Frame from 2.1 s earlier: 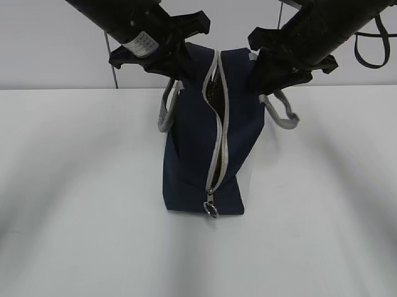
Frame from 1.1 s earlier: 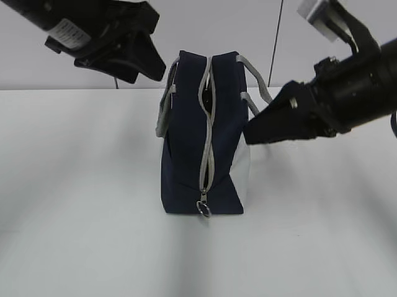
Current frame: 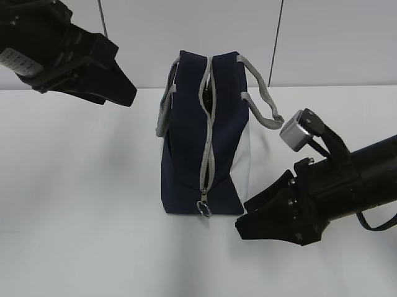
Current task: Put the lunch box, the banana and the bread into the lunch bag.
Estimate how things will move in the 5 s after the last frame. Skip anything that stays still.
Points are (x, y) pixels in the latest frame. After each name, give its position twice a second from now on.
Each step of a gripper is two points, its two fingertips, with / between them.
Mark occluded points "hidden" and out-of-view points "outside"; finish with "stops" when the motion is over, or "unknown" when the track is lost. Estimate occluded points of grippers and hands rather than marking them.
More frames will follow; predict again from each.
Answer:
robot's left gripper: (110, 97)/(132, 98) (110, 97)/(132, 98) (107, 98)/(128, 100) (106, 100)/(126, 102) (106, 100)/(126, 103) stops
robot's right gripper: (237, 234)/(243, 215) (226, 231)/(230, 210) (209, 253)/(213, 231) (200, 260)/(205, 239) (194, 243)/(201, 223) (198, 234)/(206, 216) (199, 235)/(207, 216) (210, 237)/(219, 218) (209, 234)/(217, 218) (200, 230)/(207, 214) (199, 230)/(206, 214)

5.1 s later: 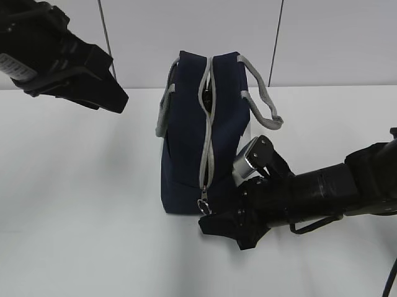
navy lunch bag with grey zipper: (205, 132) (205, 132) (205, 132) (205, 132) (205, 131) (205, 130) (204, 128) (204, 120) (204, 117) (207, 115) (209, 116)
robot's left gripper: (105, 102)/(124, 105) (104, 103)/(124, 105) (105, 103)/(123, 105) (104, 105)/(123, 107) (104, 105)/(122, 108) (104, 105)/(122, 108) (104, 106)/(122, 108) (104, 106)/(122, 108) (104, 106)/(122, 109) (141, 142)/(157, 147) (157, 113)/(173, 121)
robot's right gripper: (197, 231)/(204, 215) (196, 231)/(201, 221) (198, 226)/(199, 224) (199, 227)/(199, 227) (211, 231)/(211, 231) (212, 209)/(212, 209) (208, 178)/(208, 178) (203, 139)/(203, 139) (202, 99)/(202, 99) (211, 64)/(211, 64) (215, 57)/(215, 57)

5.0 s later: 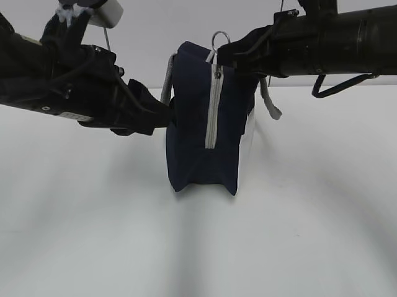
navy lunch bag with grey zipper: (210, 116) (209, 117) (209, 117) (209, 117) (209, 117) (209, 117) (210, 115) (209, 120) (209, 125) (208, 129) (208, 131)
robot's left gripper: (157, 111)/(173, 119) (168, 117)/(184, 122) (165, 110)/(175, 113) (175, 101)/(189, 109) (184, 111)/(197, 118) (191, 114)/(191, 114) (191, 114)/(191, 114) (191, 125)/(192, 125) (191, 133)/(191, 133) (190, 142)/(190, 143) (189, 148)/(189, 149)
robot's right gripper: (215, 57)/(215, 57) (212, 67)/(212, 67) (212, 68)/(212, 68) (212, 69)/(212, 69) (212, 69)/(212, 69) (208, 67)/(208, 67) (205, 43)/(205, 43) (202, 36)/(202, 36) (203, 69)/(203, 69) (196, 58)/(196, 58) (197, 64)/(197, 64)

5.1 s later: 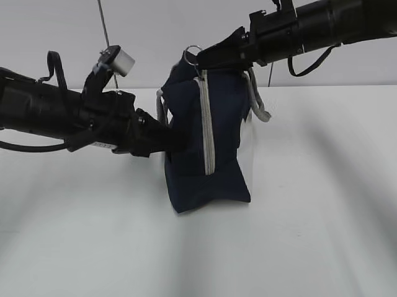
navy lunch bag with grey zipper: (208, 131) (209, 133) (209, 133) (210, 134) (211, 135) (212, 137) (215, 144) (216, 153) (212, 154) (205, 151) (206, 152)
robot's left gripper: (189, 146)/(190, 147) (171, 125)/(191, 108) (176, 113)/(185, 96) (190, 112)/(191, 112) (193, 114)/(193, 113) (196, 121)/(196, 120) (196, 133)/(196, 133) (196, 152)/(196, 152) (195, 156)/(195, 156) (153, 115)/(168, 87) (138, 85)/(155, 57)
robot's right gripper: (196, 64)/(196, 64) (196, 72)/(196, 72) (196, 74)/(196, 74) (196, 74)/(196, 74) (196, 67)/(196, 67) (198, 56)/(198, 56) (197, 57)/(197, 57) (196, 50)/(196, 50) (199, 72)/(199, 72) (201, 61)/(201, 61) (202, 64)/(202, 64)

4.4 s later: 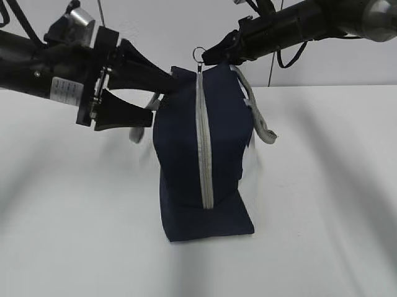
robot's left gripper: (163, 124)/(179, 100) (137, 85)/(154, 55) (123, 70)/(144, 49) (152, 76)/(173, 58) (174, 81)/(194, 62) (187, 86)/(203, 72) (197, 79)/(197, 79) (205, 84)/(205, 84) (207, 71)/(208, 71) (205, 65)/(206, 65) (193, 70)/(201, 66)
robot's right gripper: (200, 60)/(200, 60) (202, 64)/(202, 64) (204, 69)/(204, 69) (206, 71)/(206, 71) (210, 74)/(210, 74) (217, 67)/(217, 67) (219, 75)/(219, 75) (215, 84)/(215, 84) (214, 89)/(214, 89) (217, 93)/(217, 93) (215, 90)/(217, 86)

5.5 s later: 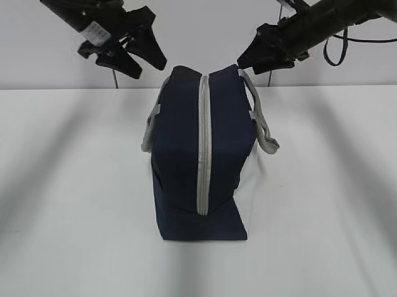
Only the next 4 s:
robot's left gripper: (152, 74)/(171, 65) (71, 72)/(96, 70) outside/(6, 138) outside outside outside outside outside outside
robot's right gripper: (231, 66)/(243, 69) (272, 68)/(291, 74) (321, 103)/(347, 108) outside outside outside outside outside outside

